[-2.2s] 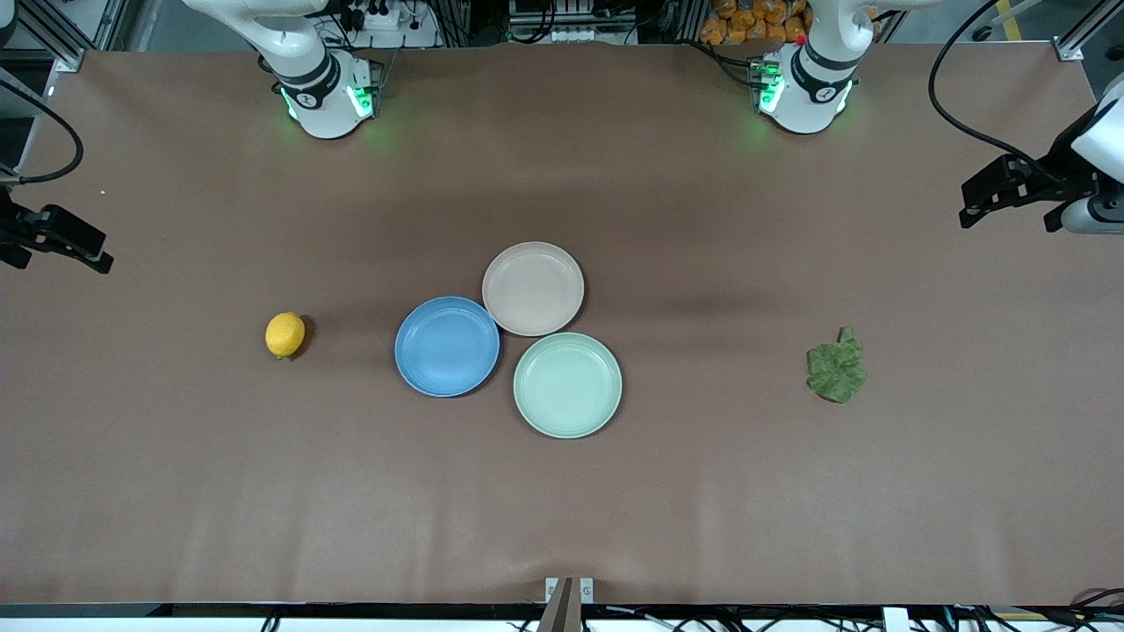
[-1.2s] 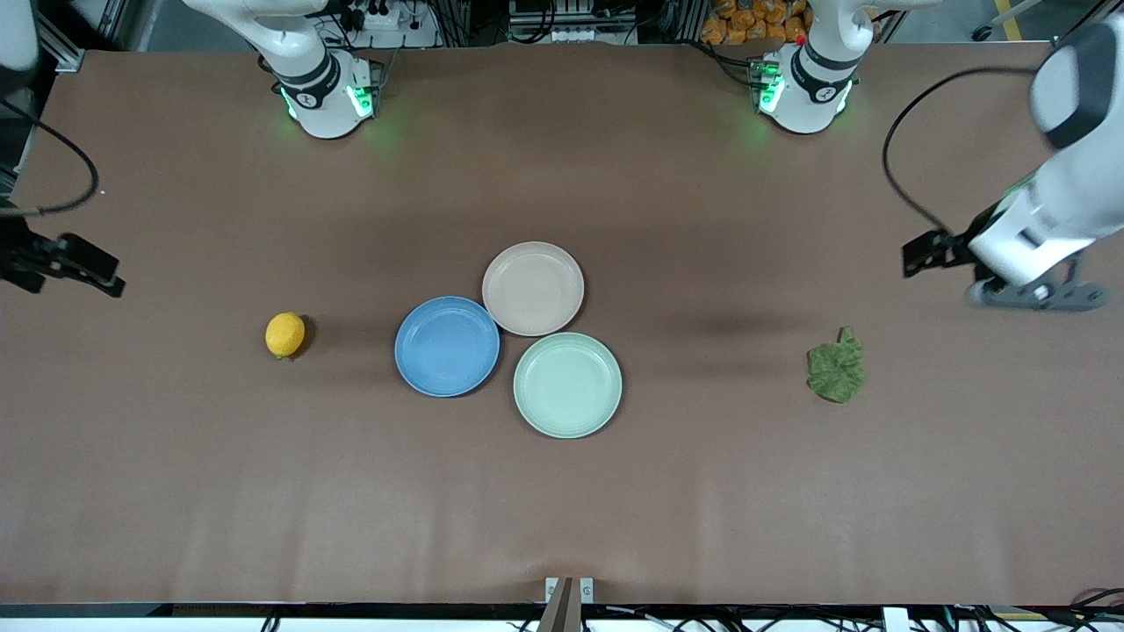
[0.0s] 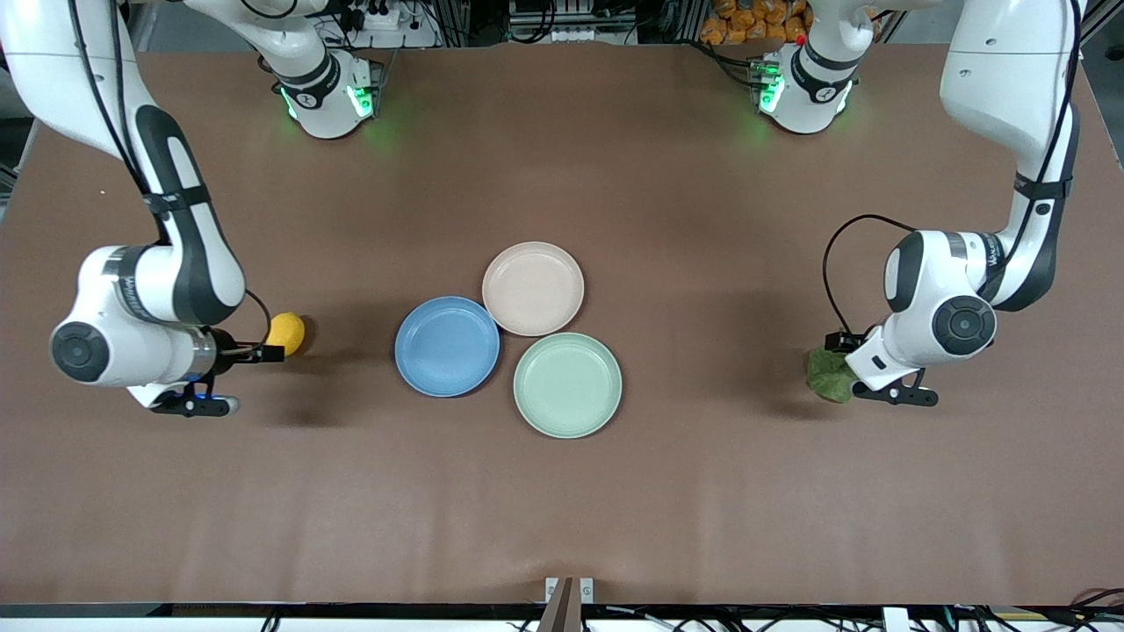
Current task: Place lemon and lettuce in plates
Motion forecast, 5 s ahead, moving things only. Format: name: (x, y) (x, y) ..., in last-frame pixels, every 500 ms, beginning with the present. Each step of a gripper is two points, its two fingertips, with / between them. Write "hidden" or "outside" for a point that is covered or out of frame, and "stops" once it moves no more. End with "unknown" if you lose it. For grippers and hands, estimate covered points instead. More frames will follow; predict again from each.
yellow lemon: (284, 334) (284, 334) (284, 334) (283, 334) (278, 331) (283, 326) (343, 328) (416, 329) (447, 338) (459, 351) (468, 353)
green lettuce leaf: (836, 367) (836, 367) (833, 368) (829, 368) (764, 355) (680, 328) (633, 313) (583, 299) (550, 294) (541, 296) (541, 298)
robot's left gripper: (837, 349)/(887, 354) (831, 357)/(875, 360) (831, 360)/(843, 361) (831, 368)/(833, 369) (752, 351)/(754, 351) (661, 317)/(663, 317) (623, 313)/(625, 313) (572, 294)/(574, 294) (534, 280)/(535, 279) (533, 306)/(554, 293) (579, 309)/(626, 290)
robot's right gripper: (233, 351)/(280, 353) (244, 349)/(290, 349) (249, 344)/(294, 344) (259, 342)/(294, 342) (262, 341)/(288, 341) (253, 336)/(280, 335) (333, 333)/(361, 336) (404, 339)/(431, 345) (424, 342)/(449, 347) (395, 355)/(442, 362) (263, 359)/(316, 354)

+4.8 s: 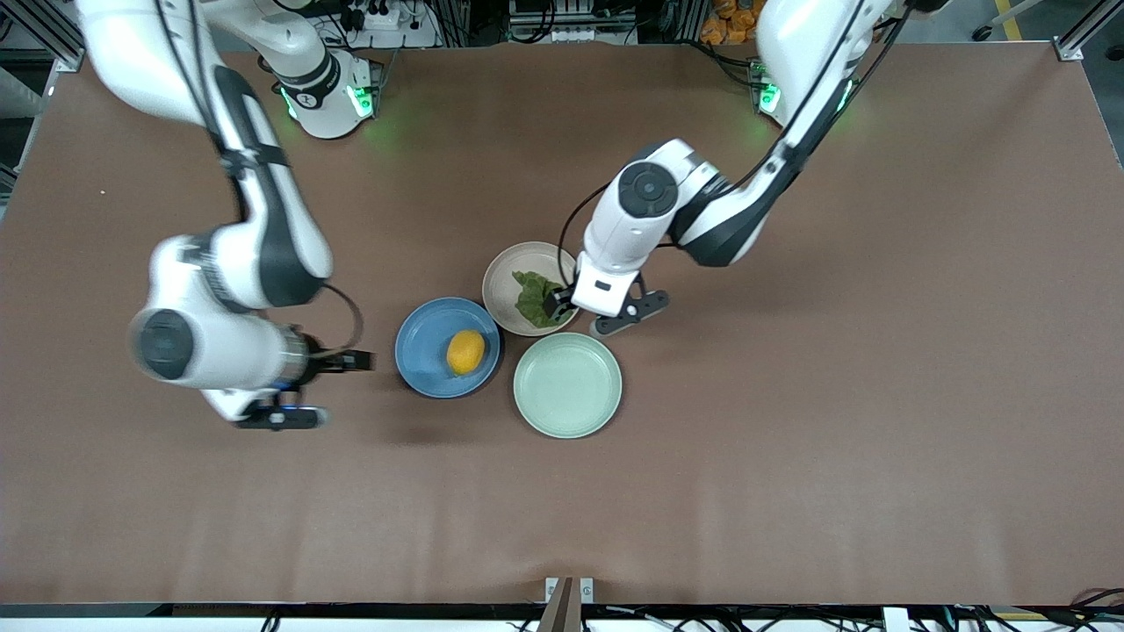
robot's left gripper: (558, 316)/(600, 297) (640, 298)/(695, 282) (764, 282)/(829, 273) (851, 261)/(921, 253) (904, 247)/(975, 240) (918, 239)/(990, 230) (922, 232)/(994, 224) (930, 220)/(1003, 211) stops
robot's right gripper: (315, 364)/(366, 363) (176, 331)/(234, 315) (71, 245)/(140, 230) (74, 221)/(154, 220) (37, 224)/(118, 225) (37, 225)/(116, 227) (35, 227)/(114, 229) (43, 229)/(118, 231) stops

